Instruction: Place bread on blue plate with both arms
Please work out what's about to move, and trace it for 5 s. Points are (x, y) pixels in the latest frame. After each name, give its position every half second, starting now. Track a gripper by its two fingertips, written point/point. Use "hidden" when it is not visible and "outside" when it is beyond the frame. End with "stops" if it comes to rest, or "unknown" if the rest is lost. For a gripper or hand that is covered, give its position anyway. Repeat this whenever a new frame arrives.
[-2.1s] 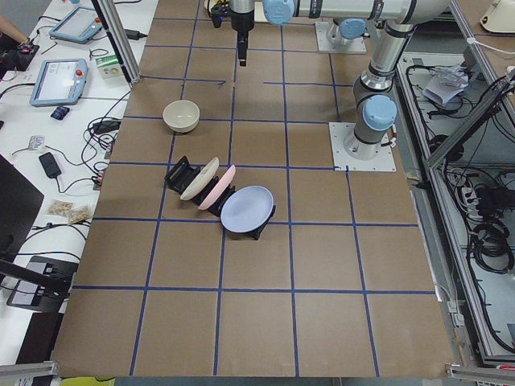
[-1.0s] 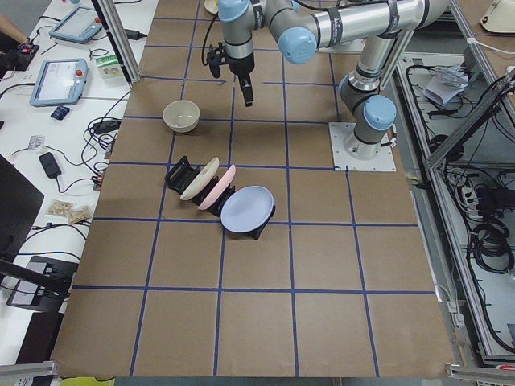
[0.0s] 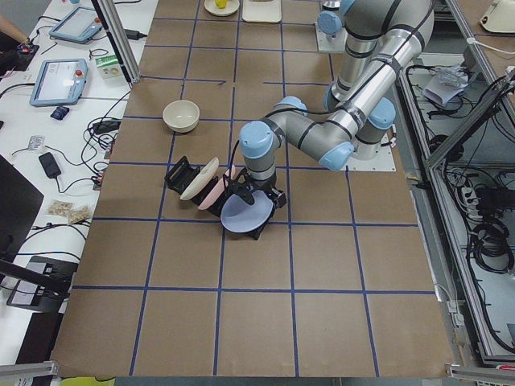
blue plate: (247, 209) (247, 209) (247, 209) (247, 209) (247, 209) (247, 209) (247, 209) (247, 208) (257, 189) (261, 160) (255, 116)
robot's left gripper: (277, 206)/(258, 190) (273, 220)/(254, 204) (270, 225)/(254, 212) (270, 225)/(262, 218) (268, 224)/(262, 220) (264, 223)/(263, 222) (262, 223)/(262, 223) (264, 221)/(264, 221) (272, 206)/(272, 206) (289, 172)/(289, 172) (271, 126)/(271, 126)
robot's right gripper: outside outside outside outside (256, 3)/outside (258, 1)/outside outside outside outside outside outside

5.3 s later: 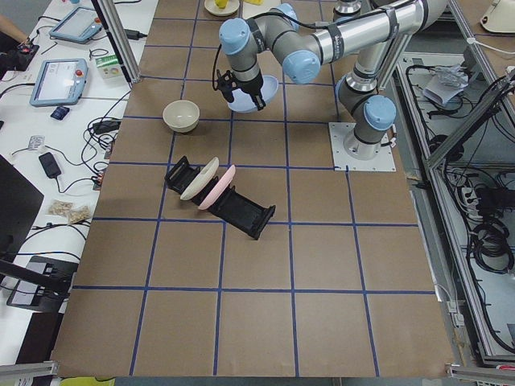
blue plate: (253, 93) (251, 81) (249, 70) (250, 72) stops
yellow ridged bread: (253, 1) (249, 7) (246, 14) (247, 30) (247, 45) (248, 60) (248, 69) (248, 73) (248, 77) stops
robot's left gripper: (260, 108)/(260, 108) (250, 92)/(250, 92) (251, 85)/(251, 85) (252, 88)/(252, 88) (249, 89)/(249, 86) (242, 90)/(241, 76) (239, 72)/(240, 57) (238, 54)/(242, 39) (238, 64)/(238, 47) stops
robot's right gripper: outside (241, 7)/(242, 6) (240, 16)/(240, 15) (237, 33)/(237, 32) (237, 49)/(238, 48) (240, 61)/(240, 60) (244, 71)/(245, 70) (243, 77)/(245, 71) (240, 74)/(244, 62) (238, 40)/(242, 28) outside

